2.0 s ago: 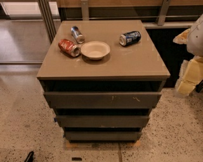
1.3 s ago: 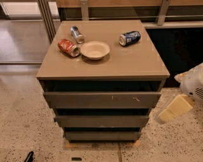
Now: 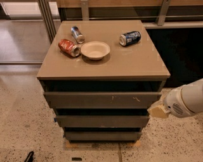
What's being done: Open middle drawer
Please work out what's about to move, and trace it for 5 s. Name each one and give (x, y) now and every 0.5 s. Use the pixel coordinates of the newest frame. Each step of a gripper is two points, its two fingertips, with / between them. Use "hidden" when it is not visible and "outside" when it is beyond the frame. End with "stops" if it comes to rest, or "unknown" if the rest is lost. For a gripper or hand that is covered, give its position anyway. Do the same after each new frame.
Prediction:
robot gripper: (148, 111)/(152, 105) (149, 111)/(152, 106) (141, 127)/(143, 124) (134, 133)/(137, 131) (132, 136)/(134, 134) (130, 137)/(133, 134) (126, 137)/(128, 135) (125, 129)/(128, 127) (126, 127)/(129, 125) (125, 126)/(127, 124) (123, 122)/(126, 120)

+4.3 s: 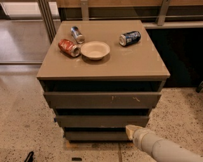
robot gripper: (126, 127)/(128, 125) (124, 123)/(126, 121) (124, 120)/(126, 118) (125, 117)/(127, 115) (127, 112)/(129, 110) (129, 111)/(131, 110) (129, 111)/(132, 110) (129, 112)/(132, 111) (130, 114)/(133, 113) (130, 114)/(132, 113) (130, 115)/(132, 114)

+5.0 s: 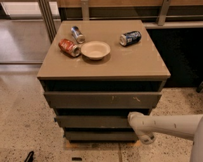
grey wooden drawer: (102, 118) (102, 119) (102, 121) (102, 122) (102, 123) (102, 125) (101, 127) (101, 131) (101, 133) (101, 134) (101, 136)
robot gripper: (130, 115)/(132, 114) (130, 117)/(132, 116) (130, 120)/(133, 119) (130, 121)/(132, 119) (129, 121)/(132, 120) (132, 125)/(134, 123) (134, 128)/(136, 127) (135, 134)/(137, 133) (137, 138)/(139, 137) (136, 139)/(139, 137) (137, 142)/(139, 141)

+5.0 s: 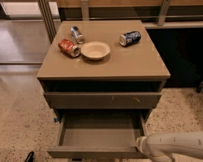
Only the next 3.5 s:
robot gripper: (137, 142)/(139, 141) (138, 146)/(141, 144) (140, 142)/(142, 141) (142, 137)/(144, 136) (142, 135)/(144, 134) (140, 135)/(146, 135) (136, 134)/(151, 139) (128, 133)/(165, 143)

